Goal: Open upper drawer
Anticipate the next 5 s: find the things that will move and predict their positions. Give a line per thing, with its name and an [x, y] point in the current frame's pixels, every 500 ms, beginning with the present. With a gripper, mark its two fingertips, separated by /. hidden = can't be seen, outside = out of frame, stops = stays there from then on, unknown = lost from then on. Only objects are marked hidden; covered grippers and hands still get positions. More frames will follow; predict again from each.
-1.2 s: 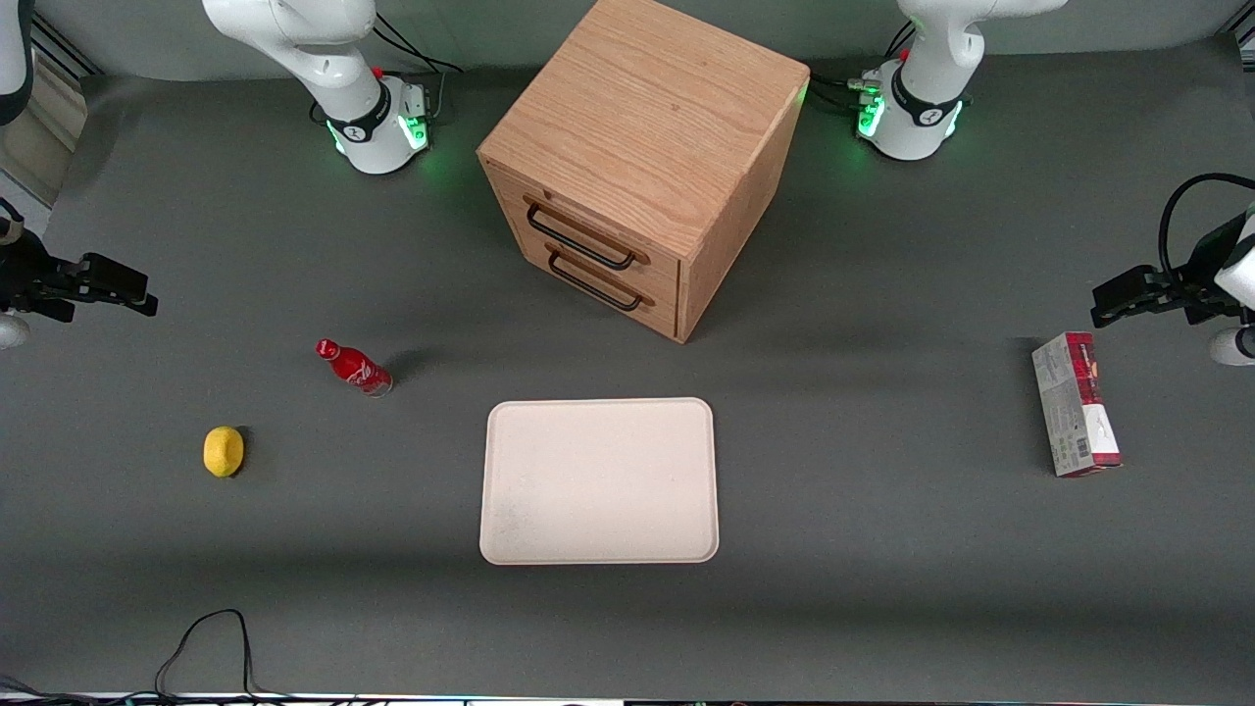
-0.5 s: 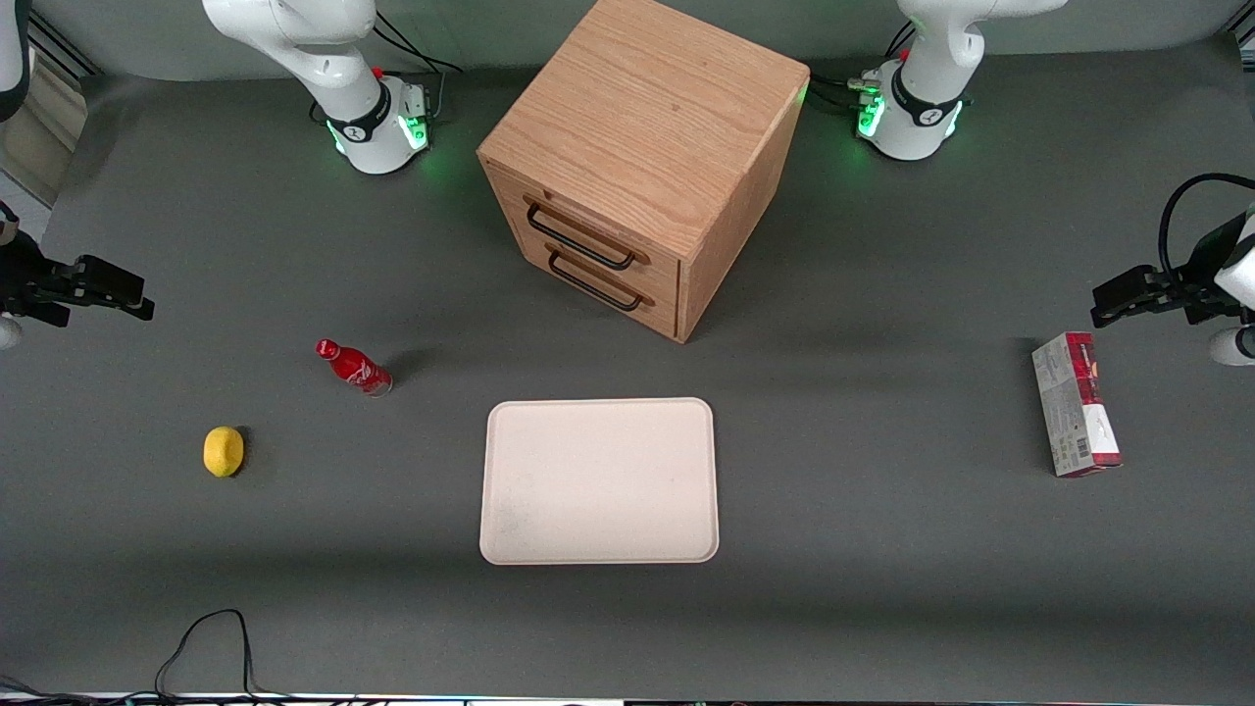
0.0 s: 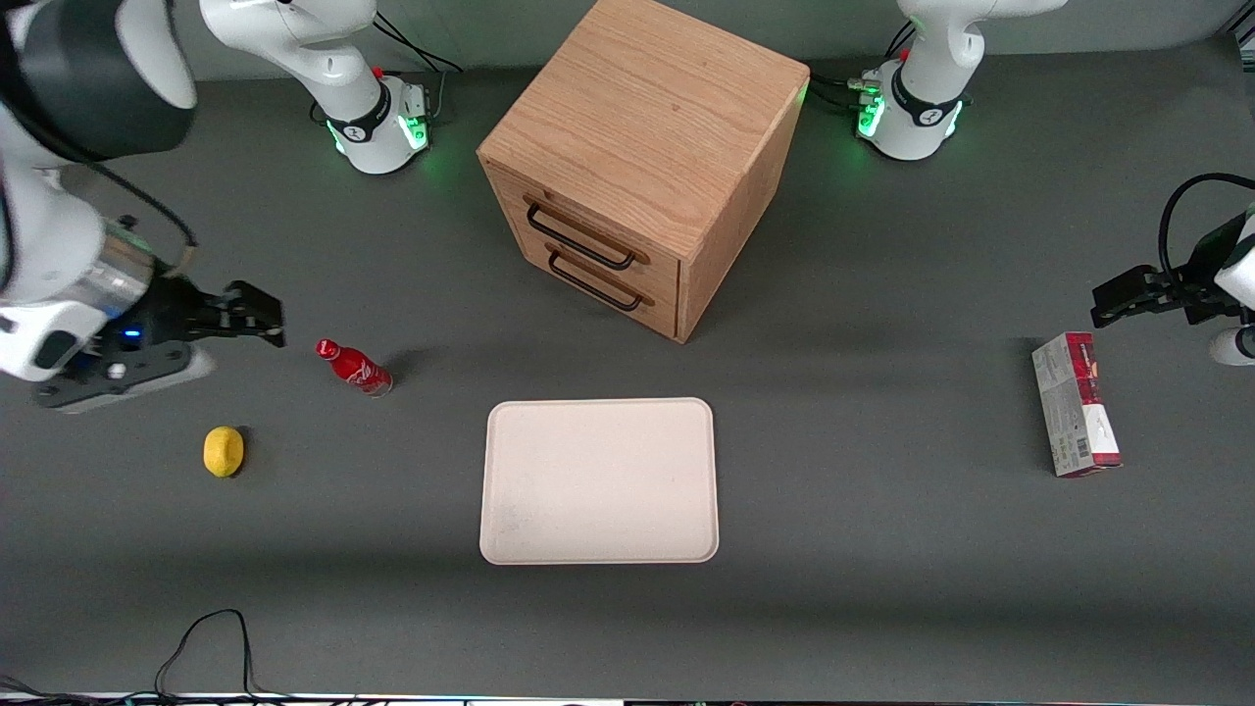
gripper: [202, 364]/[280, 341] [354, 337]/[423, 298] [455, 302]/[514, 255] [527, 272]/[575, 222] [520, 272]/[561, 218] [516, 264]/[554, 208] [527, 281]/[563, 227] [545, 283]/[578, 231] [541, 292]/[575, 241] [545, 300]/[578, 251] [531, 317]/[567, 268]

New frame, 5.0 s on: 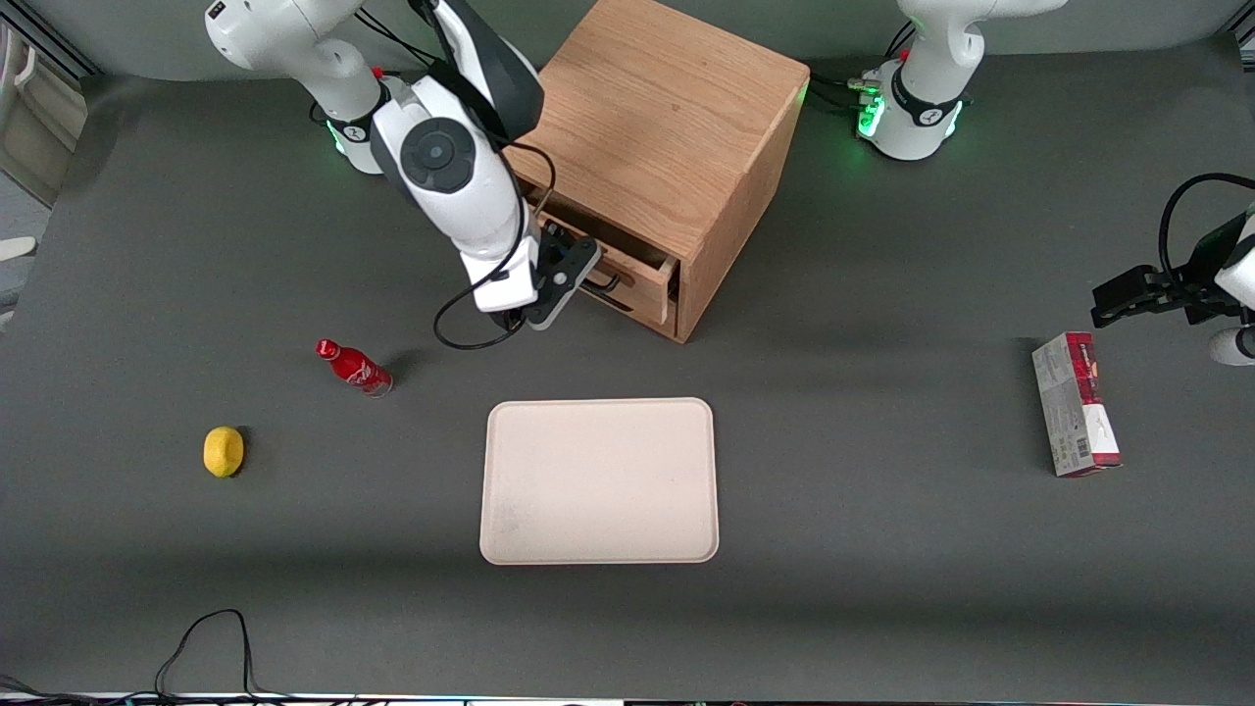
wooden upper drawer with black handle: [606, 194] [587, 224] [572, 245] [559, 267] [544, 288] [539, 296] [533, 304] stops
gripper: [528, 320]/[564, 272] [508, 353]/[547, 304] [490, 379]/[531, 332] [462, 399]/[504, 351] [437, 423]/[481, 374] [420, 441]/[466, 393] [415, 441]/[462, 392] [359, 443]/[416, 391] [214, 403]/[293, 376] [105, 381]/[184, 370] [60, 341]/[134, 336]

